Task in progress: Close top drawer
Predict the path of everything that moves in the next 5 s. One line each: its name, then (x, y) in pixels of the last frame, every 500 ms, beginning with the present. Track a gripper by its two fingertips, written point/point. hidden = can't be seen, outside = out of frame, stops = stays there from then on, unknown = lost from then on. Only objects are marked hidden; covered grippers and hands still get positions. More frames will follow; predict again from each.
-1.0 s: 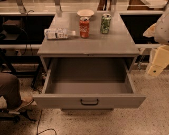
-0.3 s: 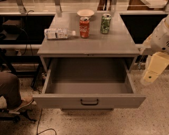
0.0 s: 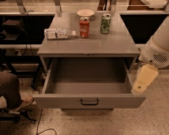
gray drawer with black handle: (89, 83) (89, 83) (89, 83) (89, 83) (89, 83) (89, 83) (89, 83) (89, 82) (89, 78) (89, 77) (89, 75)
white robot gripper with yellow fingers: (136, 94)/(134, 90) (129, 105)/(128, 102) (126, 112)/(125, 109) (126, 116)/(125, 112) (125, 116)/(124, 113) (123, 115)/(122, 111) (120, 113)/(119, 110) (116, 109)/(115, 106) (112, 104)/(112, 100) (112, 102)/(111, 99) (110, 99)/(109, 95)

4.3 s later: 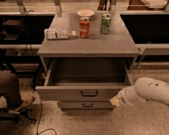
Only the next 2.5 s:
gray drawer with black handle: (89, 78) (89, 76) (89, 73) (89, 71) (88, 69) (88, 67)
white robot gripper with yellow fingers: (112, 104)/(111, 100) (110, 100)/(110, 97) (108, 96)/(108, 93) (107, 92)/(106, 89) (106, 87)/(105, 84) (105, 83)/(104, 79)

